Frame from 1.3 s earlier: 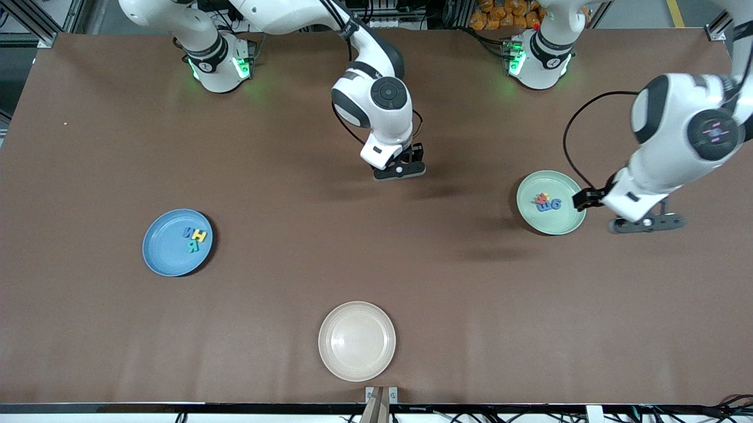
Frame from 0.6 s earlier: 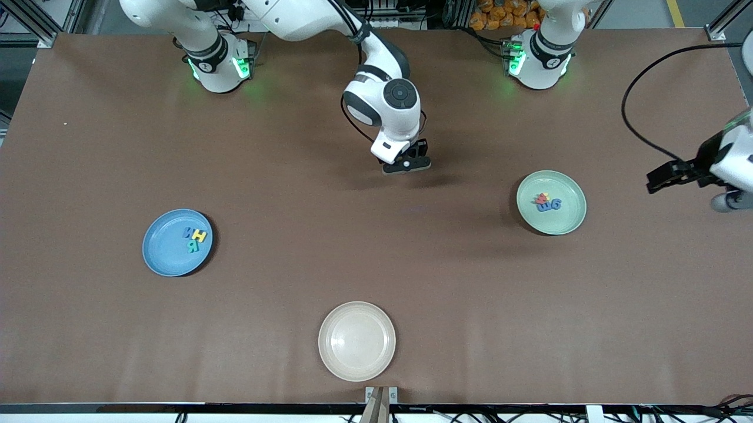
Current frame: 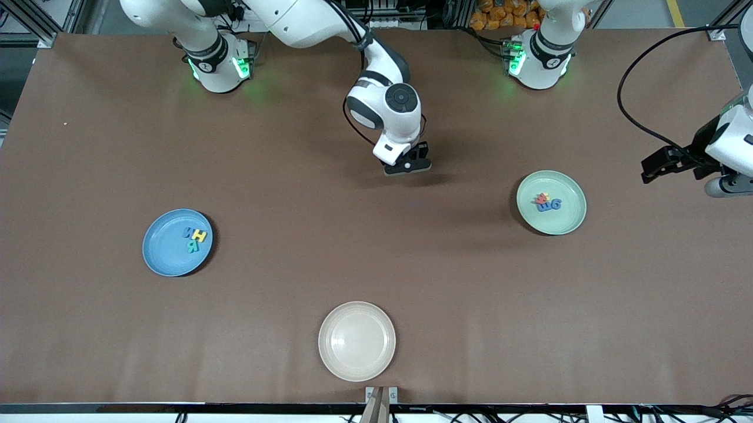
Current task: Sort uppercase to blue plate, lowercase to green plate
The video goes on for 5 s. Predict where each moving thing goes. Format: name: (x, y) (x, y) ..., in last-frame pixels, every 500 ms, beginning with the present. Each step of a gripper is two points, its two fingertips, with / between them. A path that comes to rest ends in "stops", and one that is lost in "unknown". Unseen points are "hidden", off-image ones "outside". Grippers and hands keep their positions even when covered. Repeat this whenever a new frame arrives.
robot's left gripper: (645, 181)/(693, 176) (635, 182)/(679, 175) (634, 182)/(678, 175) (634, 182)/(678, 175) (633, 183)/(677, 175) (630, 182)/(674, 175) stops
robot's right gripper: (392, 166)/(412, 163) (395, 166)/(409, 164) (397, 169)/(408, 166) (391, 182)/(403, 181) (322, 212)/(335, 212) (213, 232)/(227, 232) (169, 241)/(181, 240) (155, 239)/(175, 238) (100, 218)/(138, 216) (48, 178)/(94, 176) (38, 164)/(85, 161)

